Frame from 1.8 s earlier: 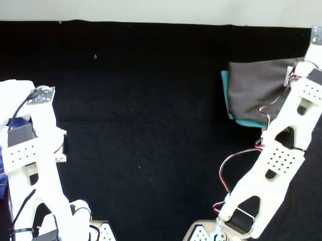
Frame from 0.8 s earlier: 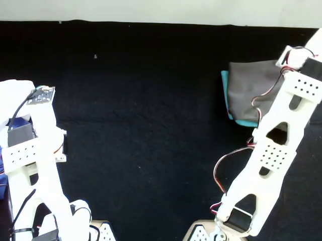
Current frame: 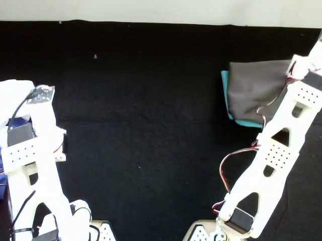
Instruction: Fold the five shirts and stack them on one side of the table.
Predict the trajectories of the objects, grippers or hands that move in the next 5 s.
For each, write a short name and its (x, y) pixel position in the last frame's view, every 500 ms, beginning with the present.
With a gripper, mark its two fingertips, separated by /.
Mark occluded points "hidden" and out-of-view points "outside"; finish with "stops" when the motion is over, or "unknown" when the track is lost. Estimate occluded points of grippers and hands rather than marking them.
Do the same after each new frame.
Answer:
white printed T-shirt: (14, 105) (14, 105) (14, 105) (14, 105) (16, 104) (50, 77) (84, 113) (90, 144) (78, 148) stops
left gripper: (59, 154)/(53, 154) (15, 156)/(5, 157) outside outside (7, 106)/(2, 108) (30, 77)/(24, 77) (58, 86)/(53, 85) (41, 115)/(36, 114) (15, 137)/(10, 138) (65, 143)/(53, 138) (121, 145)/(102, 133)
right gripper: (290, 80)/(301, 87) (276, 69)/(289, 72) (259, 85)/(273, 87) (244, 119)/(257, 118) (241, 137)/(253, 135) (240, 139)/(251, 137) stops

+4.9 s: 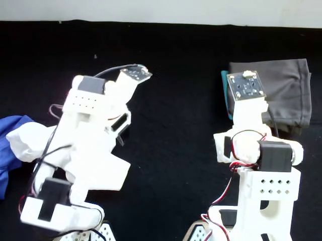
white printed T-shirt: (75, 149) (75, 149) (75, 149) (75, 149) (70, 148) (57, 147) (51, 150) (50, 150) (62, 139) (100, 112) (135, 115)
left gripper: (123, 146)/(103, 134) (112, 143)/(93, 130) (114, 145)/(96, 132) (112, 143)/(100, 135) (71, 137)/(67, 135) (4, 137)/(0, 135) outside outside outside (18, 122)/(13, 121) (57, 123)/(52, 121)
right gripper: (240, 139)/(251, 138) (240, 139)/(251, 138) (240, 139)/(251, 138) (240, 139)/(251, 138) (225, 137)/(237, 134) (190, 131)/(205, 126) (125, 146)/(137, 137) (82, 166)/(89, 156) (108, 136)/(112, 132) (175, 83)/(180, 82) (214, 102)/(220, 101)

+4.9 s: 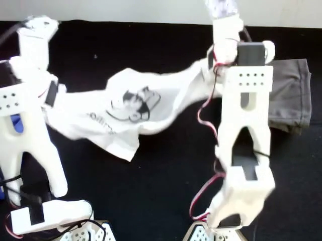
white printed T-shirt: (131, 109) (145, 131) (148, 137) (148, 137) (148, 137) (149, 137) (153, 120) (157, 104) (161, 87) (158, 95) (154, 102)
left gripper: (53, 109)/(48, 108) (67, 159)/(62, 157) (56, 157)/(51, 155) (56, 157)/(51, 155) (56, 157)/(51, 155) (56, 156)/(51, 154) (48, 126)/(43, 125) (41, 96)/(35, 95) (33, 66)/(27, 65) (40, 70)/(35, 68) (48, 73)/(43, 71)
right gripper: (214, 80)/(219, 80) (214, 161)/(220, 160) (202, 135)/(219, 128) (141, 95)/(155, 87) (122, 108)/(136, 100) (132, 103)/(137, 100) (167, 70)/(173, 67) (201, 37)/(208, 35) (235, 4)/(243, 3) (223, 11)/(230, 10) (210, 18)/(217, 17)

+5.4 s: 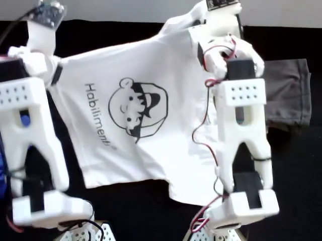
white printed T-shirt: (151, 108) (150, 117) (149, 128) (149, 139) (149, 143) (149, 148) (149, 148) (148, 147) (145, 133) (143, 128) (143, 128)
left gripper: (54, 75)/(49, 73) (63, 78)/(58, 76) (69, 94)/(64, 92) (71, 123)/(66, 120) (72, 143)/(67, 140) (74, 163)/(69, 160) (63, 139)/(50, 131) (78, 133)/(73, 131) (71, 116)/(66, 113) (71, 125)/(65, 122) (78, 148)/(73, 147)
right gripper: (200, 24)/(206, 22) (196, 49)/(202, 48) (194, 78)/(200, 77) (198, 110)/(204, 108) (202, 138)/(208, 136) (206, 165)/(213, 164) (206, 133)/(220, 130) (198, 126)/(205, 124) (194, 104)/(200, 102) (194, 100)/(200, 98) (179, 109)/(185, 107)

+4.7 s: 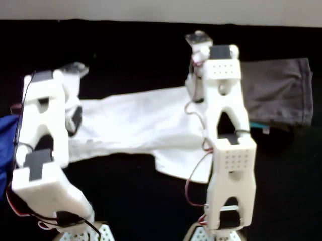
left gripper: (73, 136)/(65, 132) (78, 148)/(73, 146) stops
right gripper: (194, 102)/(201, 101) (179, 119)/(185, 116) (179, 131)/(188, 128) (177, 129)/(189, 125) (172, 137)/(183, 132) (180, 153)/(190, 148) (180, 153)/(190, 148) (180, 152)/(189, 147) (181, 154)/(190, 149) (187, 165)/(196, 161) (192, 165)/(200, 162)

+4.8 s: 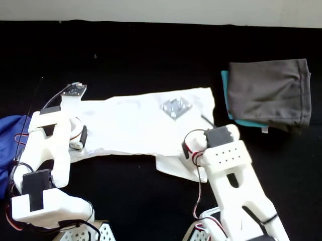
white printed T-shirt: (143, 129) (143, 129) (143, 129) (143, 129) (141, 127) (139, 125) (137, 124) (136, 124) stops
left gripper: (78, 148)/(73, 146) (78, 148)/(73, 146) (78, 148)/(73, 146) (78, 148)/(73, 146) (77, 133)/(72, 131) (76, 119)/(71, 117) (74, 106)/(69, 104) (70, 102)/(65, 101) (65, 97)/(58, 96) (59, 96)/(48, 94) (57, 114)/(47, 110)
right gripper: (191, 171)/(199, 168) (194, 155)/(202, 152) (196, 138)/(206, 135) (198, 122)/(210, 118) (200, 112)/(209, 109) (201, 102)/(209, 100) (202, 95)/(208, 94) (195, 98)/(202, 97) (191, 98)/(199, 97) (192, 89)/(204, 87) (178, 94)/(191, 91)

